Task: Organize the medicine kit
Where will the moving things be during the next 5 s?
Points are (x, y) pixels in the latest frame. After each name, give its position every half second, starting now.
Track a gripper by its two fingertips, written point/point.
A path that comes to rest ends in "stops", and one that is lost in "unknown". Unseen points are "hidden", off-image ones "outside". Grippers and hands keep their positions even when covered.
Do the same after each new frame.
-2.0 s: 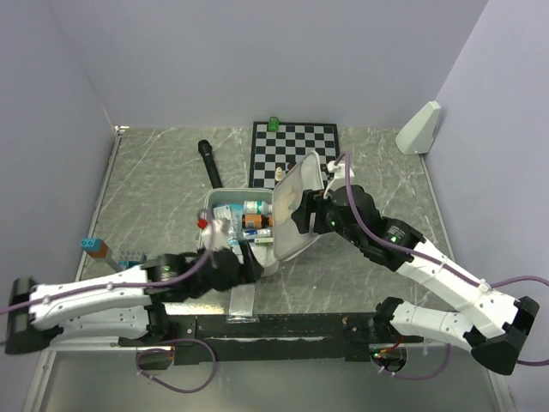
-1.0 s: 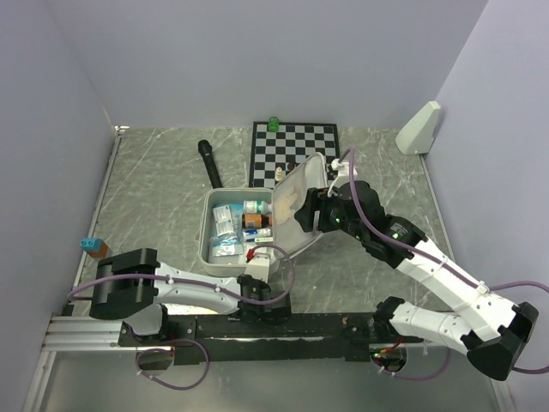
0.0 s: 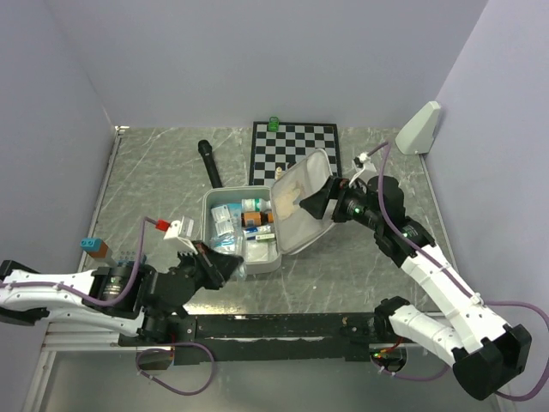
white zippered medicine case: (267, 216) (263, 216) (261, 216) (260, 216) (260, 216) (260, 216) (259, 216) (253, 220) (245, 225) (239, 229) (239, 229)
clear plastic packet: (238, 256) (255, 190) (287, 168) hidden hidden hidden hidden hidden hidden hidden hidden
robot's left gripper: (242, 257)/(242, 257) (257, 192)/(257, 192) (296, 153)/(296, 153) (301, 164)/(301, 164) (290, 185)/(304, 177) (284, 162)/(286, 162) (300, 167)/(300, 167) (262, 158)/(275, 155) (204, 184)/(221, 178) (198, 172)/(217, 162) (199, 206)/(220, 195)
robot's right gripper: (301, 202)/(320, 203) (303, 192)/(318, 193) (299, 194)/(314, 194) (297, 195)/(312, 194) (297, 195)/(312, 194) (299, 193)/(314, 193) (298, 192)/(312, 191) (297, 192)/(312, 192) (254, 190)/(273, 183) (279, 194)/(300, 193) (277, 218)/(297, 220)

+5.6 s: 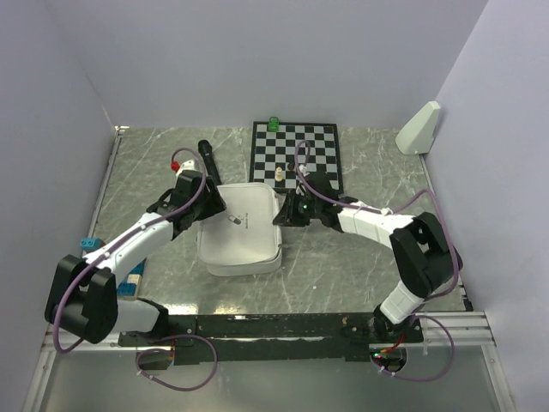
white zippered medicine case: (239, 229) (244, 230) (250, 231) (255, 231) (260, 232) (265, 233) (270, 233) (276, 234) (281, 235) stops
robot's left gripper: (207, 211)/(224, 204) (254, 199)/(270, 199) (223, 192)/(246, 184) (210, 256)/(228, 244) (213, 257)/(231, 244) (214, 254)/(233, 242) (217, 251)/(235, 241) (238, 230)/(258, 224) (218, 234)/(242, 224) (238, 282)/(268, 283) (249, 279)/(273, 278)
robot's right gripper: (275, 223)/(278, 223) (276, 252)/(278, 252) (293, 215)/(308, 217) (277, 201)/(289, 200) (294, 227)/(304, 226) (281, 199)/(296, 199) (284, 212)/(285, 212) (312, 227)/(312, 227) (327, 232)/(327, 232) (333, 242)/(333, 242) (337, 243)/(345, 247)

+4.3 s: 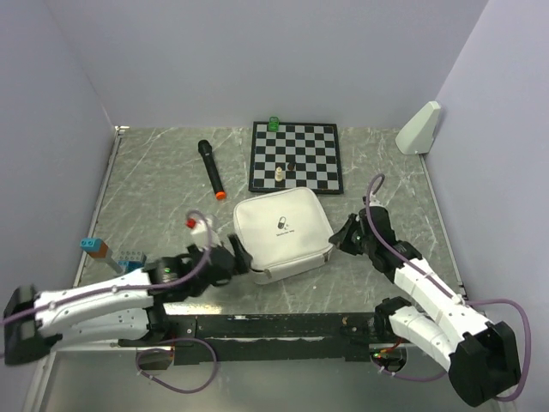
robot's left gripper: (223, 262)/(250, 256) (248, 280)/(274, 280) (247, 277)/(270, 275) (246, 273)/(254, 271) (239, 268)/(264, 264) (247, 262)/(260, 260) (241, 263)/(252, 260) (215, 268)/(234, 262) (236, 263)/(255, 262) (235, 260)/(249, 261) (245, 256)/(251, 257)
robot's right gripper: (332, 240)/(332, 240) (334, 247)/(342, 251) (333, 234)/(341, 236) (311, 235)/(314, 235) stops

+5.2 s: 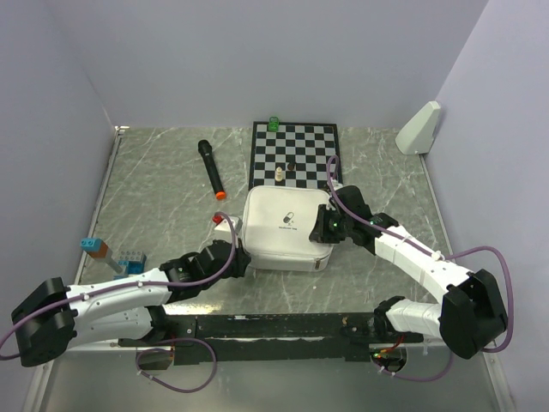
white zippered medicine case: (288, 228) (288, 228) (288, 228) (288, 228) (288, 228) (288, 228) (288, 228) (288, 228) (289, 228) (291, 228) (306, 230)
robot's left gripper: (247, 257)/(249, 258) (247, 257)/(248, 257) (243, 254)/(255, 257) (241, 249)/(253, 253) (242, 251)/(249, 254) (246, 237)/(253, 241) (242, 237)/(249, 239) (243, 249)/(253, 250) (223, 241)/(239, 239) (222, 242)/(242, 239) (245, 238)/(261, 239)
robot's right gripper: (310, 238)/(312, 238) (310, 238)/(312, 238) (309, 239)/(312, 239) (309, 240)/(311, 240) (309, 240)/(311, 240) (308, 240)/(311, 240) (308, 241)/(310, 241) (308, 242)/(311, 242) (318, 239)/(334, 240) (327, 231)/(347, 239) (331, 232)/(350, 240)

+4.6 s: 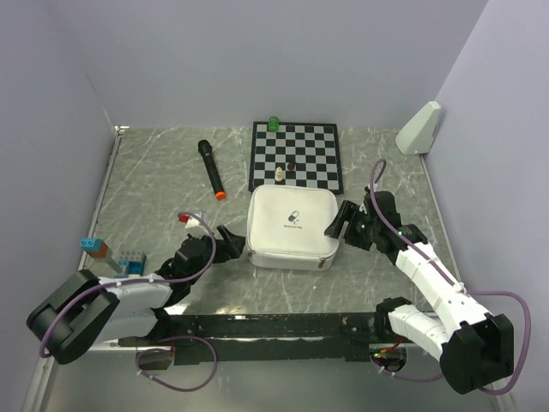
white zippered medicine case: (293, 227) (307, 230) (319, 232) stops
robot's left gripper: (226, 241)/(246, 238) (247, 238)/(264, 239) (250, 232)/(267, 236) (265, 257)/(275, 266) (274, 259)/(285, 269) (267, 257)/(278, 264) (266, 260)/(279, 271) (276, 253)/(289, 263) (278, 253)/(285, 258) stops
robot's right gripper: (326, 232)/(345, 240) (333, 232)/(353, 240) (341, 230)/(362, 237) (315, 239)/(327, 240) stops

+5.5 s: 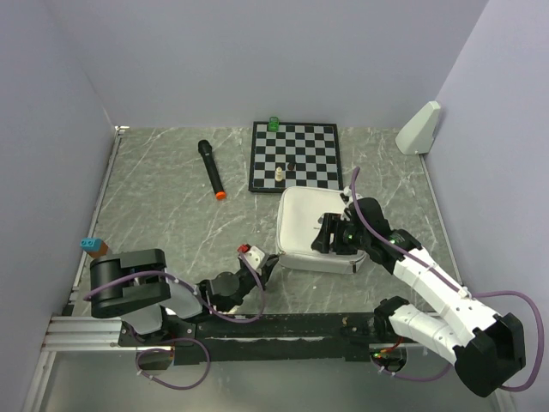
white zippered medicine case: (321, 230) (321, 230) (322, 229) (323, 228) (323, 228) (323, 228) (323, 228) (324, 228) (330, 232) stops
robot's left gripper: (277, 257)/(279, 258) (278, 255)/(284, 259) (280, 248)/(292, 258) (279, 244)/(291, 255) (272, 249)/(284, 259) (278, 246)/(286, 251) (280, 247)/(282, 249) (281, 248)/(283, 250) (299, 268)/(300, 270) (313, 278)/(314, 280) (309, 279)/(311, 281)
robot's right gripper: (312, 246)/(329, 247) (312, 247)/(329, 248) (311, 247)/(328, 248) (310, 246)/(327, 246) (310, 245)/(327, 246) (310, 245)/(326, 246) (309, 244)/(325, 245) (308, 246)/(326, 246) (313, 253)/(333, 252) (332, 260)/(352, 266) (329, 265)/(348, 274)

